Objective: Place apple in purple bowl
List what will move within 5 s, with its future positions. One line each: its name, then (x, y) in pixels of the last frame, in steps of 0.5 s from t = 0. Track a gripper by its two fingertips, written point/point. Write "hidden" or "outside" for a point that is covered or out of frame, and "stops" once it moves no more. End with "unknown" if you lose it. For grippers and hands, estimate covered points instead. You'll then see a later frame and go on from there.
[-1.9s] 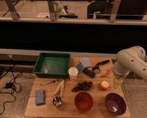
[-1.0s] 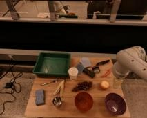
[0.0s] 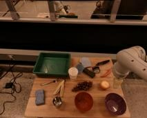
robot's right gripper: (115, 87)/(111, 70) (115, 87)/(111, 70) (115, 87)/(111, 70) (115, 87)/(111, 70) (115, 87)/(111, 70) (115, 87)/(111, 70) (115, 87)/(111, 70) (115, 85)/(111, 71) (114, 84)/(111, 73) (115, 85)/(111, 71) (115, 86)/(111, 70)

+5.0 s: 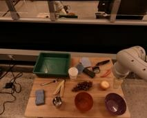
robot's right gripper: (115, 86)/(111, 70) (115, 86)/(111, 70) (115, 86)/(111, 70) (114, 86)/(111, 71) (114, 89)/(110, 74) (111, 89)/(107, 74) (109, 86)/(106, 72) (111, 88)/(108, 75) (111, 90)/(107, 76) (110, 90)/(107, 76) (106, 91)/(104, 78)

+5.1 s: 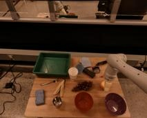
red-yellow apple: (105, 85) (105, 85) (105, 85) (105, 85) (105, 84) (107, 83) (109, 83) (111, 83) stops
robot's right gripper: (106, 90)/(104, 78) (104, 90)/(102, 78) (104, 90)/(102, 79) (104, 88)/(103, 82) (104, 86)/(103, 82) (105, 82)/(105, 79) (111, 84)/(110, 80) stops

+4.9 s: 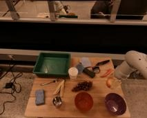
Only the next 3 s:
red-yellow apple: (111, 83) (116, 84) (119, 90) (120, 94) stops
robot's right gripper: (110, 84)/(109, 80) (115, 85)/(114, 81) (118, 91)/(117, 87) (119, 96)/(118, 92) (120, 97)/(118, 93) (121, 100)/(117, 90) (123, 104)/(117, 87)

